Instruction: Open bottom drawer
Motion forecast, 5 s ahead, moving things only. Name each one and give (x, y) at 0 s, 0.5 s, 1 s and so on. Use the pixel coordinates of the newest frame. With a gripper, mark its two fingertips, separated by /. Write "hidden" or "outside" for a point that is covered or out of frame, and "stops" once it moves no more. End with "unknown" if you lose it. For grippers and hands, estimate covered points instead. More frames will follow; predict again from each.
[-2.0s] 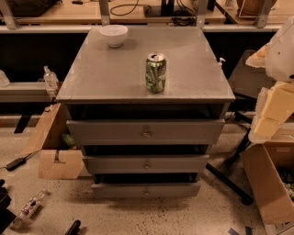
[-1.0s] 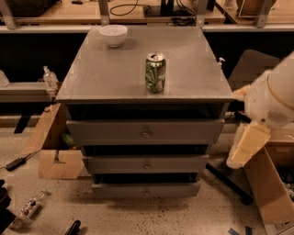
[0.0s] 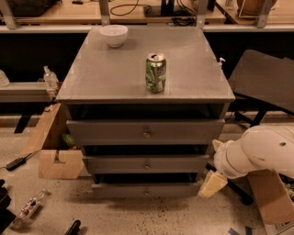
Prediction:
robot gripper with yellow fingers: (214, 141)/(202, 195) (214, 136)/(202, 190) (208, 145)/(199, 197) (198, 160)/(195, 210) (192, 166)/(195, 214) (189, 165)/(196, 211) (189, 166)/(198, 212) (185, 174)/(195, 218) (181, 177)/(190, 219) (177, 179)/(185, 218) (175, 179)/(182, 215)

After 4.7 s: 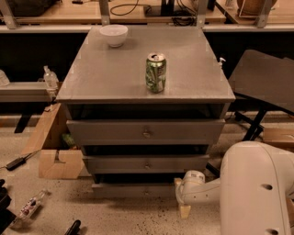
robot gripper with yellow fingers: (175, 179)/(184, 217) (174, 179)/(181, 215) (175, 179)/(180, 212) (175, 181)/(179, 207) (176, 184)/(178, 197) (176, 185)/(178, 196) (176, 186)/(178, 196) (176, 187)/(178, 195) (177, 189)/(178, 197) (177, 190)/(179, 198) (177, 192)/(179, 199)

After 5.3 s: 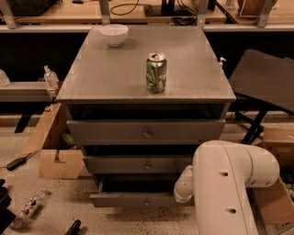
robot gripper with yellow fingers: (178, 193)/(180, 200) (179, 194)/(181, 201) (180, 196)/(181, 202) (180, 198)/(182, 205) (180, 194)/(183, 209) (181, 189)/(185, 214) (181, 184)/(185, 219) (175, 182)/(179, 219) (173, 185)/(176, 218) (172, 189)/(174, 217) (173, 195)/(175, 212)

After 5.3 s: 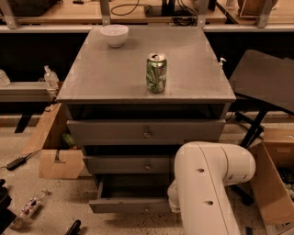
robot gripper with yellow fingers: (173, 199)/(175, 209) (173, 199)/(175, 209) (173, 200)/(175, 209) (173, 200)/(175, 208) (173, 200)/(175, 208) (173, 200)/(175, 208) (173, 200)/(175, 208) (174, 194)/(177, 222) (173, 193)/(177, 227) (173, 195)/(176, 226) (174, 207)/(178, 230)

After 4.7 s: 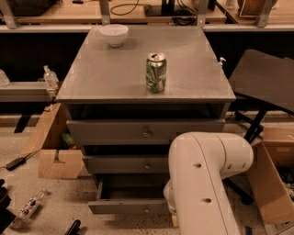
robot gripper with yellow fingers: (172, 195)/(176, 226) (175, 213)/(178, 231) (177, 222)/(179, 232) (179, 216)/(181, 225) (182, 206)/(184, 214) (182, 204)/(184, 216) (181, 197)/(183, 222) (180, 194)/(181, 224) (178, 190)/(180, 226) (177, 190)/(178, 224) (175, 196)/(176, 217)

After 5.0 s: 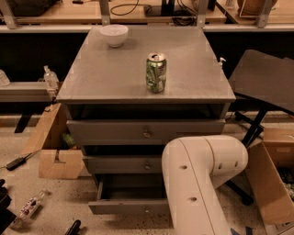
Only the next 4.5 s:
robot gripper with yellow fingers: (175, 196)/(176, 217) (176, 202)/(178, 211) (176, 202)/(178, 210) (176, 202)/(178, 210) (176, 202)/(178, 210) (176, 202)/(178, 210) (176, 202)/(178, 210) (176, 202)/(178, 210) (175, 200)/(177, 214) (173, 196)/(176, 219)

